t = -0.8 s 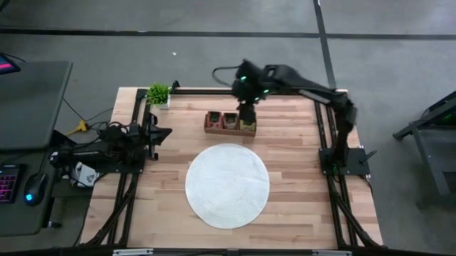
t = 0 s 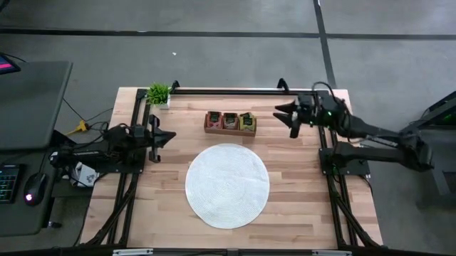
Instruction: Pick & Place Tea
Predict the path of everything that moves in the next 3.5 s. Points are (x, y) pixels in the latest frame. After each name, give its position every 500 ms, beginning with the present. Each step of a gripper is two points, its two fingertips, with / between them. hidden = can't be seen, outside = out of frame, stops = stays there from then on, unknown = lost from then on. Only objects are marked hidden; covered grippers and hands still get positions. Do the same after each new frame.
robot's right gripper: (272, 113)/(274, 107) (285, 126)/(284, 122) (296, 132)/(295, 127) (289, 133)/(289, 128) (285, 135)/(286, 130) (284, 146)/(284, 140) stops

